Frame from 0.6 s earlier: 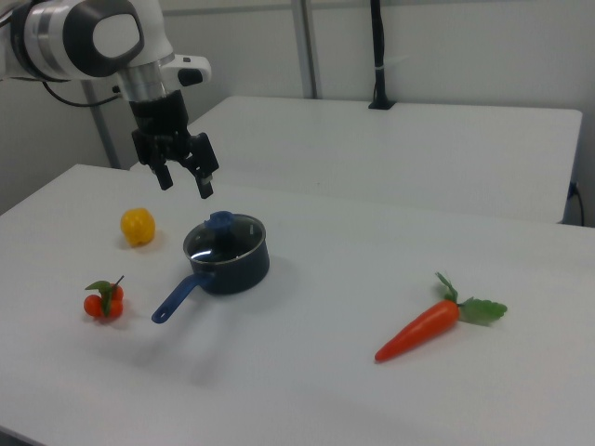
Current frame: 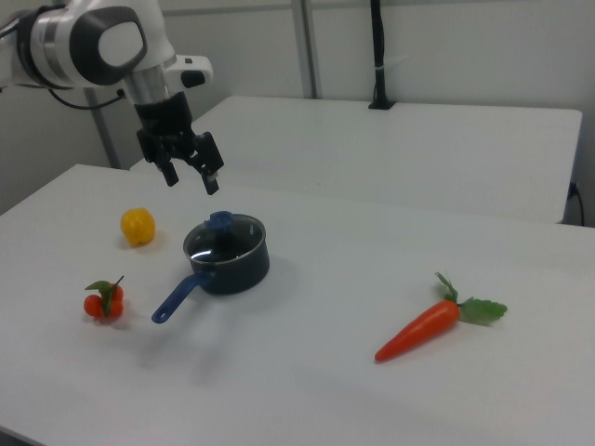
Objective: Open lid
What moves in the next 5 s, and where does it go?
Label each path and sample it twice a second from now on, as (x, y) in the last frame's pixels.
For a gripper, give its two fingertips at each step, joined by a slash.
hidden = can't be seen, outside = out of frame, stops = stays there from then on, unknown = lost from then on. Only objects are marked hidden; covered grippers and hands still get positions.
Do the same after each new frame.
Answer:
glass lid with blue knob: (224, 238) (224, 238) (224, 238) (224, 238) (224, 238) (224, 238) (224, 238) (225, 238) (227, 234) (230, 225) (234, 217)
gripper: (213, 193)/(176, 185) (231, 206)/(195, 199) (241, 224)/(205, 220) (239, 223)/(205, 219) (235, 226)/(201, 223) (235, 223)/(205, 220) (235, 224)/(205, 221) (234, 226)/(207, 223) (232, 226)/(209, 223) (230, 221)/(207, 218) (241, 203)/(217, 199)

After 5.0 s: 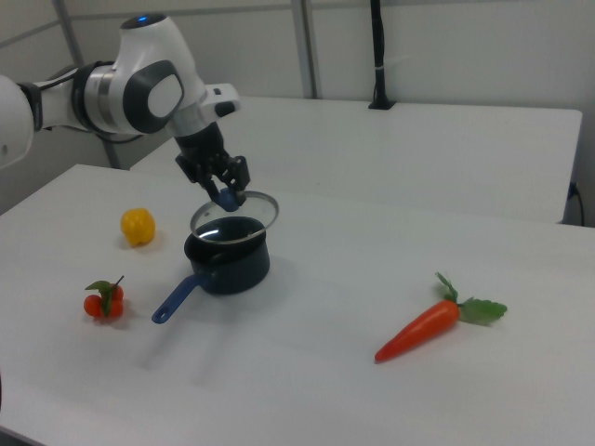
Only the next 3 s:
glass lid with blue knob: (234, 216) (253, 265) (272, 314) (276, 326) stops
gripper: (242, 203)/(218, 199) (280, 263)/(257, 256) (280, 305)/(256, 297) (284, 313)/(261, 305) (293, 299)/(256, 288) (266, 236)/(227, 228) (190, 197)/(149, 193)

